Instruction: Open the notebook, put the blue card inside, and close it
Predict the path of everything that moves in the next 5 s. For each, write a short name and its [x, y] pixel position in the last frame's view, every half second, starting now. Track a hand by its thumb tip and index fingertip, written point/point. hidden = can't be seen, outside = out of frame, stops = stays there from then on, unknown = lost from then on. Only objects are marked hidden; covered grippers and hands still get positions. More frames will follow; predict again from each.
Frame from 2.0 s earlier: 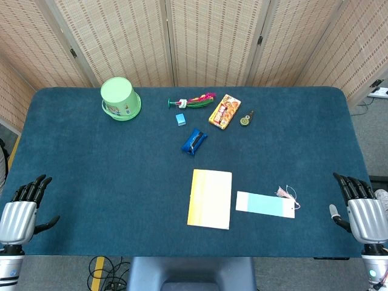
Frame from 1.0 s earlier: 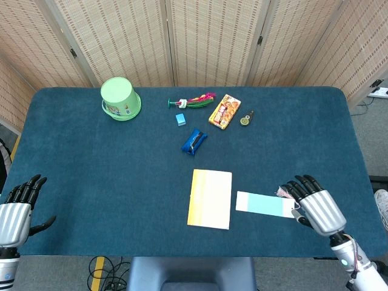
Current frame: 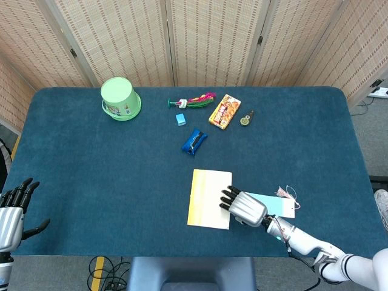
yellow and white notebook: [210, 199] [210, 199] [207, 197] [205, 195] [203, 193] [199, 192] [204, 192] [221, 196] [219, 197] [212, 196] [202, 195]
right robot hand: [235, 218]/[219, 205] [230, 218]/[213, 206] [225, 217]/[210, 207] [221, 215]/[209, 207] [219, 214]/[208, 207] [214, 212]/[202, 204] [219, 209]/[209, 201] [232, 210]/[225, 204] [206, 214]/[197, 213] [184, 215]/[174, 214] [168, 214]/[158, 214]

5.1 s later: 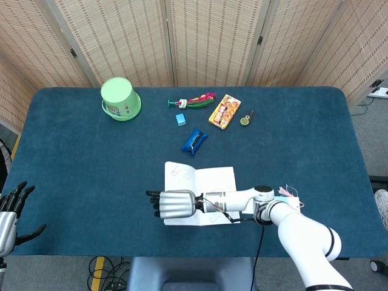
left robot hand: [46, 224]/[35, 186] [45, 226]/[34, 187] [44, 226]/[33, 188] [48, 224]/[37, 186] [54, 222]/[44, 184] [59, 221]/[51, 183] [59, 223]/[51, 185] [57, 223]/[49, 185] stops
right robot hand: [165, 214]/[155, 214] [157, 213]/[145, 212] [156, 204]/[135, 199] [192, 191]/[176, 180] [247, 195]/[232, 174] [273, 210]/[263, 184] [274, 218]/[265, 191] [273, 218]/[265, 192] [273, 217]/[266, 193] [273, 216]/[265, 192] [271, 212]/[262, 190]

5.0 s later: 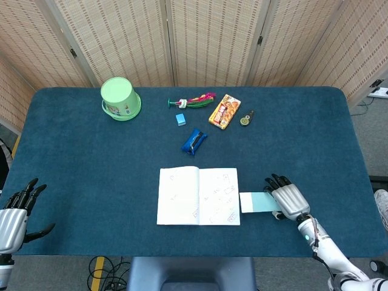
light blue card with tassel: [269, 202] [250, 204] [240, 187] [231, 181] [223, 195] [219, 195] [216, 195] [214, 194] [210, 196] stops
right robot hand: [273, 212]/[264, 189] [251, 208]/[238, 195] [240, 191]/[226, 182] [230, 185]/[217, 179] [221, 196]/[209, 196] [217, 197]/[205, 198] [214, 197]/[202, 199] [211, 196]/[198, 197] [208, 191]/[190, 190] [222, 182]/[210, 178] [232, 175]/[226, 171]

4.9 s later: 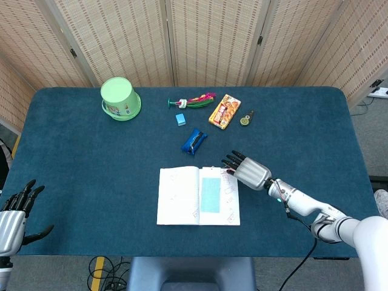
left robot hand: [53, 225]/[44, 186] [52, 226]/[43, 186] [51, 226]/[42, 187] [51, 226]/[42, 186] [62, 221]/[56, 183] [86, 211]/[91, 175] [116, 210]/[130, 178] [136, 220]/[155, 193] [148, 224]/[168, 198] [153, 224]/[172, 199] [157, 225]/[175, 199]
right robot hand: [233, 175]/[227, 171] [229, 172]/[224, 168] [222, 172]/[218, 167] [219, 170]/[216, 166] [231, 169]/[227, 161] [265, 175]/[251, 155] [279, 188]/[262, 162] [281, 193]/[265, 165] [285, 193]/[270, 165] [287, 193]/[272, 164] [288, 193]/[274, 164]

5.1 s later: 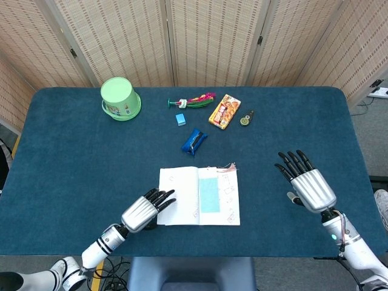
yellow and white notebook: [198, 196] [200, 195] [203, 193] [206, 191] [209, 189] [213, 187] [214, 187] [209, 189] [203, 193] [205, 200] [211, 203]
light blue card with tassel: [209, 196] [211, 195] [213, 193] [216, 191] [219, 189] [224, 187] [224, 187] [217, 190] [209, 197] [209, 203] hidden
left robot hand: [158, 225]/[176, 199] [161, 224]/[177, 198] [164, 221]/[177, 197] [166, 218]/[176, 196] [169, 212]/[177, 195] [178, 208]/[182, 194] [178, 207]/[180, 201] [172, 204]/[173, 200] [169, 207]/[172, 202] [181, 218]/[187, 212] [196, 226]/[205, 220]
right robot hand: [289, 193]/[275, 164] [291, 192]/[277, 163] [291, 192]/[279, 163] [291, 191]/[279, 162] [292, 190]/[281, 161] [294, 189]/[283, 159] [295, 189]/[284, 159] [294, 188]/[283, 159] [293, 188]/[283, 159] [296, 187]/[286, 158] [300, 187]/[291, 158]

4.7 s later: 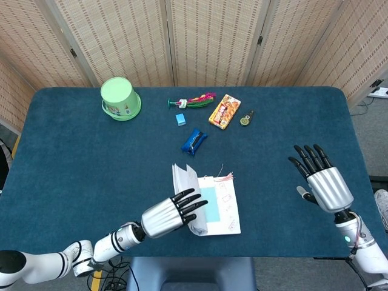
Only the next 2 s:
yellow and white notebook: [207, 203] [213, 202] [216, 203] stops
left robot hand: [188, 222]/[196, 216] [202, 229]/[211, 222] [211, 227]/[227, 219] [207, 218]/[229, 198] [154, 194]/[163, 161]
right robot hand: [298, 187]/[288, 158] [301, 187]/[293, 158] [303, 188]/[294, 158] [306, 188]/[298, 158] [320, 189]/[313, 159]

